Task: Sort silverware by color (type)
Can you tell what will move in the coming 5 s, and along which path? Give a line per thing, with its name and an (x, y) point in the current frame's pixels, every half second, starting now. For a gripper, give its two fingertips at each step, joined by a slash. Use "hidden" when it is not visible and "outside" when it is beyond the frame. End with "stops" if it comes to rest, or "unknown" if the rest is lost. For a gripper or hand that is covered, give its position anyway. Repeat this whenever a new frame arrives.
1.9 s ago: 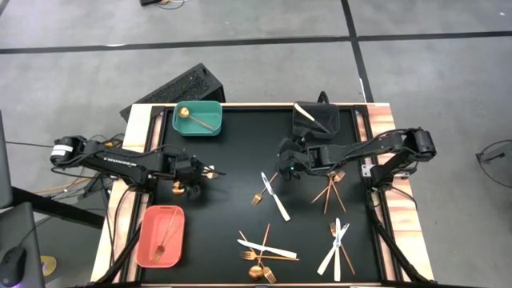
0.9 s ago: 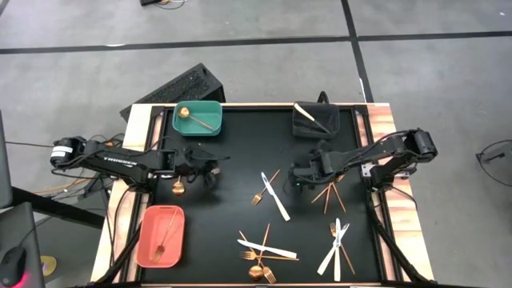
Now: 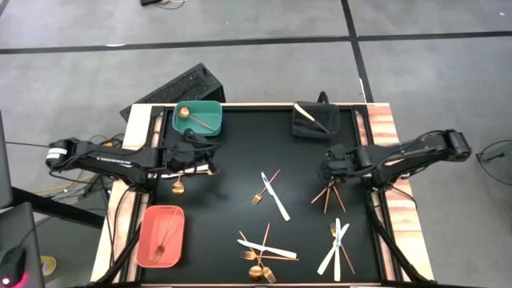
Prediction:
gold spoon: (329, 190) (329, 190) (330, 190) (334, 191) (303, 179) (274, 170) (266, 171) (252, 164) (236, 150) (220, 136) (204, 122)
left gripper: (216, 162)/(213, 151) (219, 162)/(215, 151) (222, 162)/(218, 151) (222, 162)/(218, 151) (241, 165)/(239, 157) (261, 169)/(260, 162) (269, 173)/(269, 168) (254, 163)/(254, 160) (238, 150)/(238, 146) (222, 136)/(222, 133) (206, 122)/(206, 119)
right gripper: (322, 183)/(326, 172) (324, 187)/(330, 179) (327, 190)/(334, 186) (330, 188)/(334, 186) (299, 176)/(301, 174) (269, 167)/(270, 164) (263, 170)/(264, 166) (264, 166)/(265, 159) (267, 167)/(269, 159) (271, 167)/(273, 160) (274, 168)/(278, 160)

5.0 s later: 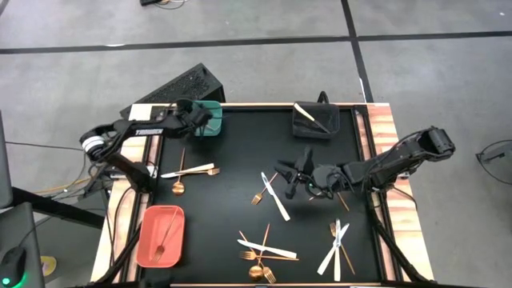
left gripper: (206, 122)/(206, 119) (203, 123)/(203, 120) (198, 125)/(197, 116) (197, 128)/(195, 115) (215, 140)/(213, 128) (228, 163)/(228, 150) (226, 170)/(224, 159) (225, 169)/(222, 158) stops
right gripper: (274, 168)/(278, 160) (274, 168)/(278, 161) (275, 168)/(278, 161) (280, 169)/(284, 162) (302, 171)/(306, 164) (308, 180)/(309, 170) (303, 189)/(305, 176) (290, 194)/(291, 181) (277, 199)/(281, 188) (272, 203)/(282, 196) (274, 206)/(278, 203)

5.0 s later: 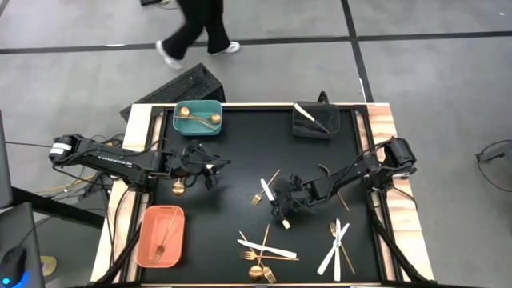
silver knife: (275, 203) (277, 204) (279, 206) (289, 196) (308, 141) (309, 134) (310, 127) (311, 120) stops
left gripper: (223, 169)/(220, 158) (222, 171)/(220, 160) (222, 174)/(220, 162) (222, 174)/(221, 162) (222, 174)/(221, 162) (220, 174)/(219, 162) (217, 174)/(217, 162) (214, 174)/(214, 162) (209, 175)/(209, 165) (204, 175)/(204, 167) (199, 175)/(198, 169)
right gripper: (274, 206)/(278, 203) (276, 206)/(280, 204) (278, 207)/(281, 205) (288, 198)/(290, 194) (308, 143)/(310, 140) (302, 145)/(305, 139) (297, 146)/(300, 139) (291, 147)/(294, 138) (289, 151)/(293, 143) (287, 154)/(291, 147) (286, 158)/(290, 151)

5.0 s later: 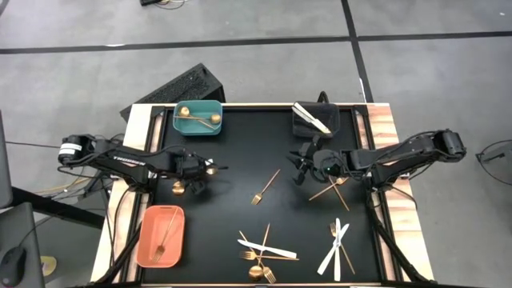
gold fork: (198, 172) (204, 174) (203, 182) (185, 205) (170, 222) (170, 219) stops
gold spoon: (181, 174) (186, 183) stops
left gripper: (199, 175)/(198, 169) (204, 176)/(203, 172) (202, 186)/(199, 183) (185, 208)/(182, 206) (174, 220)/(171, 218) (178, 218)/(173, 211) (179, 213)/(173, 203) (185, 198)/(179, 186) (196, 180)/(191, 168) (198, 172)/(192, 160) (198, 170)/(192, 160)
right gripper: (286, 158)/(290, 151) (283, 156)/(287, 150) (279, 158)/(282, 151) (275, 157)/(278, 151) (274, 156)/(277, 150) (274, 156)/(277, 150) (273, 157)/(276, 152) (273, 158)/(276, 153) (273, 161)/(276, 155) stops

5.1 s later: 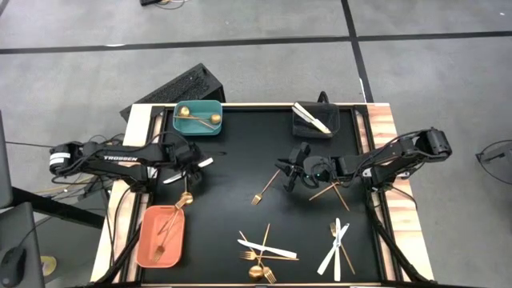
silver knife: (189, 171) (189, 171) (189, 171) (201, 166) (212, 165) (217, 166) (221, 166) (222, 168) (223, 171) (224, 173) (223, 183)
left gripper: (198, 170)/(192, 160) (198, 170)/(194, 161) (199, 167)/(198, 164) (211, 165)/(210, 161) (222, 165)/(222, 162) (227, 168)/(227, 165) (230, 169)/(230, 164) (231, 171)/(231, 164) (233, 174)/(232, 165) (234, 175)/(233, 167) (236, 178)/(235, 171)
right gripper: (274, 165)/(278, 159) (275, 170)/(278, 164) (275, 170)/(278, 165) (264, 172)/(266, 167) (247, 177)/(248, 170) (239, 173)/(242, 165) stops

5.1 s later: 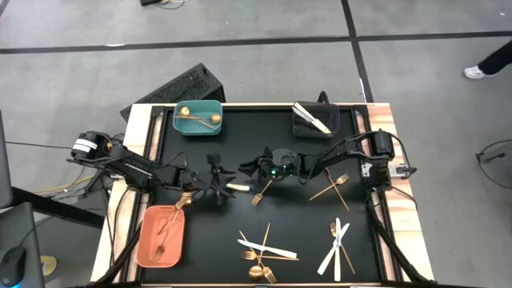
silver knife: (223, 185) (224, 190) (223, 190) (225, 189) (239, 181) (268, 153) (298, 128) (312, 116) stops
left gripper: (236, 178)/(236, 172) (232, 177)/(232, 170) (227, 167)/(225, 161) (220, 164)/(218, 157) (217, 163)/(214, 157) (215, 164)/(212, 157) (216, 163)/(213, 156) (215, 162)/(212, 156) (209, 168)/(205, 161) (201, 178)/(193, 170) (192, 189)/(182, 179)
right gripper: (238, 170)/(239, 165) (246, 185)/(248, 178) (235, 197)/(237, 186) (235, 194)/(236, 189) (248, 183)/(249, 180) (278, 157)/(279, 154) (306, 133)/(308, 130) (318, 122)/(321, 117) (312, 127)/(315, 122) (301, 139)/(304, 132) (290, 150)/(294, 143)

